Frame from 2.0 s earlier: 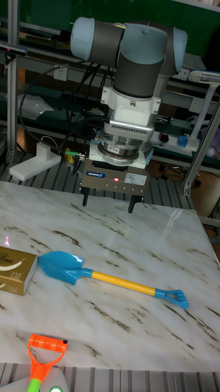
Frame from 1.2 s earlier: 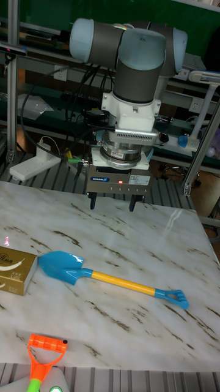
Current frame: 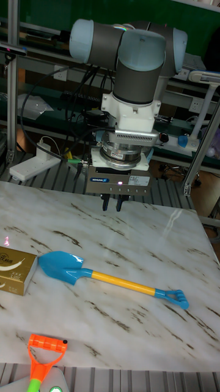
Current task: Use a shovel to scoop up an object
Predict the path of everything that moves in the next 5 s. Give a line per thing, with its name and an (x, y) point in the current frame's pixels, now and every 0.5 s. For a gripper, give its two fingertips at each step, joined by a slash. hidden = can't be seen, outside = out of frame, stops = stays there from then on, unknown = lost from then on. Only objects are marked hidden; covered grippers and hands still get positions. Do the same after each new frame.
robot gripper: (105, 210)/(118, 211) (107, 210)/(116, 211) (109, 211)/(115, 212) (109, 218)/(115, 218) (111, 235)/(117, 234) (113, 245)/(118, 242) (114, 250)/(118, 243) (116, 257)/(119, 246) (120, 269)/(123, 254) (120, 275)/(123, 258) (113, 274)/(117, 257)

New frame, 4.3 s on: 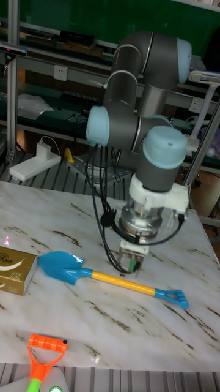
robot gripper: (122, 276)/(125, 259) (116, 275)/(119, 258) (110, 273)/(113, 256) (107, 274)/(111, 257) (109, 278)/(113, 262) (112, 283)/(115, 268) (113, 287)/(116, 271) (113, 290)/(116, 274) (115, 290)/(118, 274) (114, 290)/(117, 274) (113, 289)/(116, 274)

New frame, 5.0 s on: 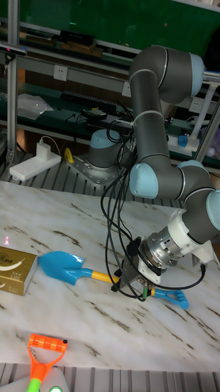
blue and yellow toy shovel: (111, 279) (112, 279) (113, 278) (115, 277) (117, 279) (119, 281) (117, 282) (112, 284) (110, 284) (110, 283) (110, 281)
robot gripper: (113, 289)/(116, 274) (114, 288)/(117, 275) (116, 287)/(119, 276) (118, 286)/(120, 277) (121, 287)/(122, 278) (123, 289)/(125, 280) (121, 290)/(122, 281) (117, 292)/(118, 282) (114, 291)/(115, 282) (113, 290)/(114, 280) (112, 288)/(113, 279)

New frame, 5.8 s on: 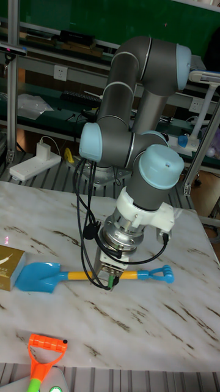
blue and yellow toy shovel: (92, 276) (76, 272) (60, 267) (47, 263) (40, 261) (33, 258) (33, 257) (44, 256) (54, 255) (61, 246) (68, 236)
gold cardboard box: (4, 266) hidden hidden hidden hidden hidden hidden hidden (5, 239) (7, 231) (11, 220)
robot gripper: (93, 283)/(95, 273) (77, 278)/(79, 269) (62, 273)/(64, 264) (49, 269)/(51, 260) (42, 267)/(44, 258) (34, 265)/(37, 256) (34, 263)/(37, 255) (45, 263)/(47, 254) (55, 262)/(58, 254) (62, 254)/(65, 245) (69, 244)/(71, 235)

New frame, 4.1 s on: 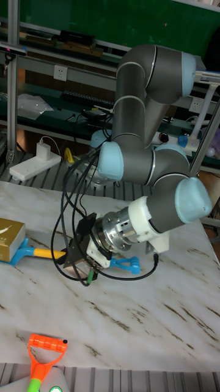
blue and yellow toy shovel: (56, 255) (63, 244) (69, 234) (69, 228) (64, 224) (59, 221) (55, 221) (52, 220) (50, 220) (49, 220) (50, 218)
gold cardboard box: (5, 239) (8, 229) (11, 218) (12, 213) (9, 211) (7, 208) (5, 208) (4, 208) (4, 208) (3, 208) (3, 207)
robot gripper: (57, 262)/(60, 254) (64, 252)/(66, 243) (70, 242)/(73, 233) (71, 236)/(73, 227) (66, 231)/(69, 223) (62, 227)/(65, 219) (58, 227)/(61, 219) (55, 227)/(57, 219) (53, 227)/(56, 219) (52, 227)/(55, 219) (53, 224)/(55, 217)

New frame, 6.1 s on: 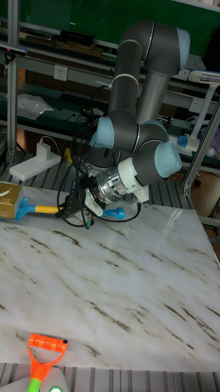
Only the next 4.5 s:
blue and yellow toy shovel: (54, 209) (52, 210) (49, 211) (45, 212) (46, 214) (46, 217) (46, 224) stops
gold cardboard box: (5, 200) (5, 202) (3, 203) (2, 204) (2, 207) (3, 209) (3, 211) stops
robot gripper: (56, 215)/(58, 208) (54, 216)/(57, 209) (51, 217)/(53, 210) (47, 218)/(49, 211) (48, 219)/(50, 212) (48, 221)/(51, 213) (45, 222)/(48, 209) (54, 228)/(58, 210) (66, 235)/(71, 212) (81, 261)/(103, 247)

